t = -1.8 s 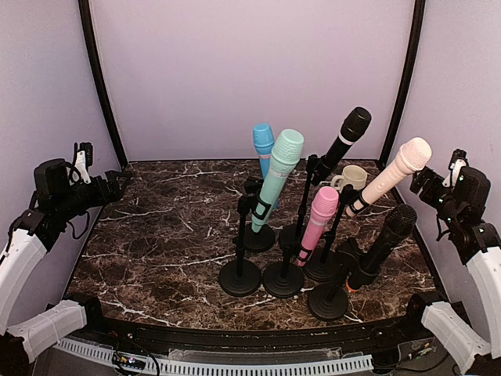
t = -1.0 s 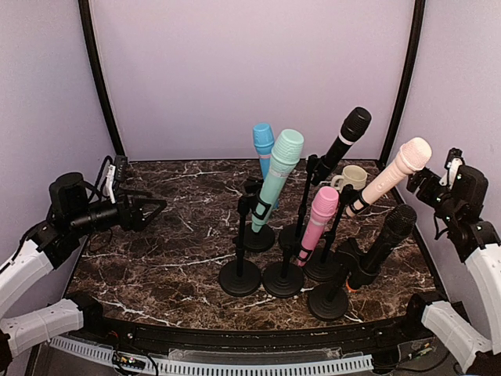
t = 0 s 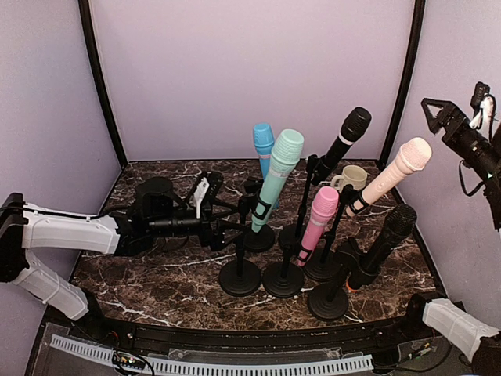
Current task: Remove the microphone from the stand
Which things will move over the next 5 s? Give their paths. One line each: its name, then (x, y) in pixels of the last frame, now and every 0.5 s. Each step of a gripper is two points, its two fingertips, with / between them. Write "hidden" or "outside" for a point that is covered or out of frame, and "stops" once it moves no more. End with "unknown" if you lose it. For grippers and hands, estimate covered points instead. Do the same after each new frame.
mint green microphone: (276, 176) (270, 171) (255, 171) (221, 159) (206, 157) (203, 160) (204, 162) (204, 164) (219, 163) (230, 162) (229, 163)
black round-base microphone stand: (242, 255) (241, 254) (230, 254) (206, 243) (198, 242) (196, 243) (195, 244) (195, 246) (207, 247) (215, 248) (215, 248)
robot's left gripper: (237, 210)/(248, 230) (247, 216)/(250, 223) (232, 217)/(234, 221) (200, 205)/(203, 208) (190, 206)/(193, 208) (190, 209)/(193, 212) (189, 212)/(192, 214) (187, 211)/(197, 220) (172, 206)/(189, 224) (188, 227)/(202, 246) (204, 219)/(216, 235)
robot's right gripper: (422, 101)/(441, 118) (411, 62)/(422, 79) (361, 48)/(373, 62) (302, 43)/(321, 49) (220, 106)/(263, 94) (184, 147)/(232, 133) (189, 128)/(229, 124) (193, 135)/(214, 131) (209, 137)/(226, 129) (220, 137)/(232, 129) (214, 140)/(228, 131)

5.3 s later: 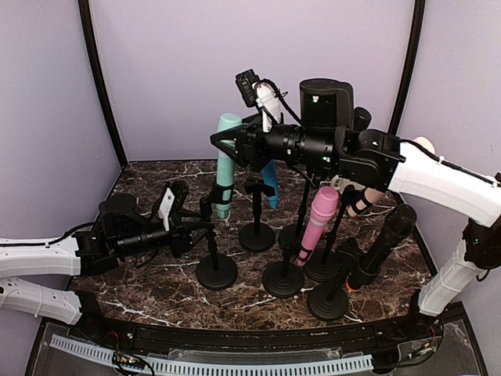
mint green microphone: (226, 163) (220, 158) (202, 144) (199, 128) (210, 141) (217, 141) stops
black round-base microphone stand: (214, 248) (211, 245) (199, 234) (213, 225) (217, 233) stops
robot's left gripper: (207, 218)/(213, 226) (213, 220)/(215, 223) (192, 206)/(195, 208) (203, 192)/(208, 193) (211, 205)/(215, 206) (206, 214)/(225, 218) (203, 210)/(229, 222) (186, 213)/(202, 216) (188, 221)/(199, 216) (200, 223)/(206, 219) (203, 227)/(209, 222)
robot's right gripper: (213, 139)/(227, 130) (208, 138)/(228, 125) (207, 125)/(241, 107) (214, 129)/(249, 113) (219, 132)/(254, 117) (220, 133)/(255, 118) (221, 128)/(256, 114) (232, 118)/(267, 106) (218, 117)/(253, 103) (205, 125)/(240, 110) (203, 126)/(238, 110)

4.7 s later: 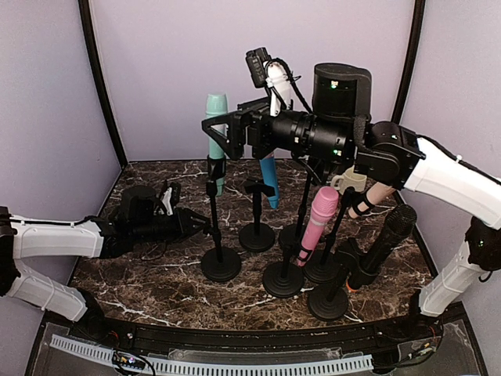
robot's left gripper: (203, 225)/(209, 221) (206, 226)/(211, 222) (209, 226)/(211, 224) (208, 226)/(210, 224) (207, 227)/(208, 225) (175, 212)/(191, 207) (177, 210)/(188, 229) (201, 226)/(207, 249) (205, 227)/(210, 248) (207, 225)/(210, 243) (209, 225)/(212, 241)
robot's right gripper: (204, 125)/(239, 109) (203, 125)/(239, 109) (204, 125)/(241, 108) (205, 129)/(242, 112) (203, 134)/(242, 116) (203, 142)/(241, 122) (207, 138)/(244, 117) (206, 142)/(242, 120) stops

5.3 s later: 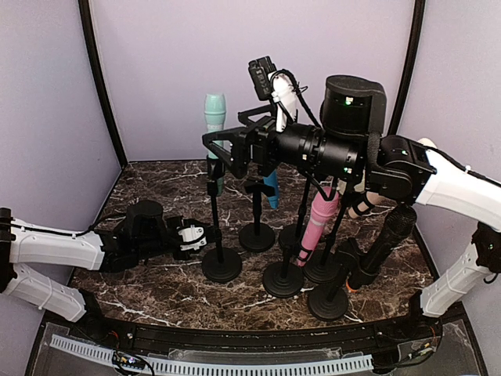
mint green microphone: (216, 141) (209, 142) (201, 144) (201, 151) (205, 173) (211, 191) stops
black round-base microphone stand: (219, 233) (218, 234) (218, 236) (220, 243) (222, 250) (224, 256) stops
robot's left gripper: (209, 225)/(212, 238) (209, 228)/(210, 234) (209, 234)/(210, 239) (212, 242)/(213, 247) (210, 227)/(215, 245) (190, 225)/(199, 238) (191, 217)/(204, 222) (198, 231)/(209, 244) (206, 237)/(217, 254) (200, 209)/(215, 220) (198, 184)/(220, 190)
robot's right gripper: (204, 140)/(239, 117) (204, 140)/(239, 118) (204, 139)/(239, 117) (204, 139)/(239, 117) (204, 139)/(239, 117) (205, 139)/(241, 117) (189, 150)/(228, 132) (178, 156)/(217, 141) (180, 153)/(220, 139) (179, 154)/(218, 138) (180, 130)/(222, 116)

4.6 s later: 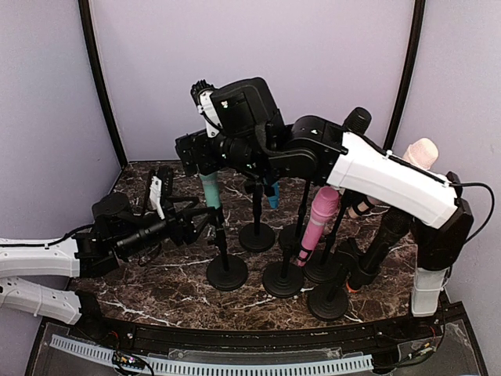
mint green microphone: (211, 191) (211, 191) (207, 189) (202, 185) (197, 192) stops
black round-base microphone stand: (224, 256) (224, 256) (223, 255) (221, 254) (215, 257) stops
robot's left gripper: (198, 200)/(214, 210) (199, 186)/(221, 193) (207, 183)/(217, 186) (206, 180)/(215, 184) (197, 183)/(206, 186) (199, 189)/(208, 193) stops
robot's right gripper: (179, 149)/(219, 134) (179, 131)/(221, 117) (179, 141)/(220, 125) (177, 159)/(221, 139) (172, 221)/(213, 203) (193, 227)/(222, 218) (199, 237)/(221, 230) (200, 234)/(217, 228) (203, 230)/(213, 227) (205, 230)/(212, 227) (204, 236)/(217, 231)

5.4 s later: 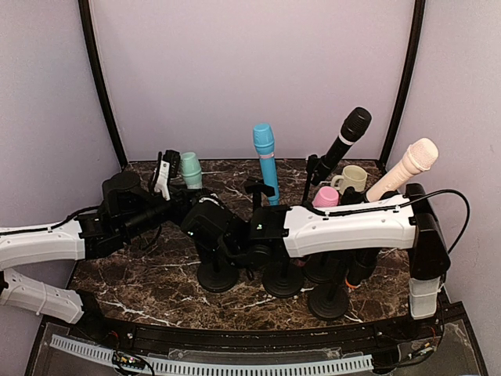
mint green microphone: (197, 195) (200, 193) (200, 190) (197, 188) (194, 188) (193, 192) (193, 191) (193, 190) (195, 187) stops
robot's left gripper: (199, 189)/(208, 192) (201, 186)/(211, 189) (201, 183)/(211, 187) (198, 182)/(207, 185) (196, 180)/(204, 183) (195, 185)/(203, 189) (194, 185)/(202, 188) (195, 183)/(203, 187) (198, 181)/(205, 183) stops

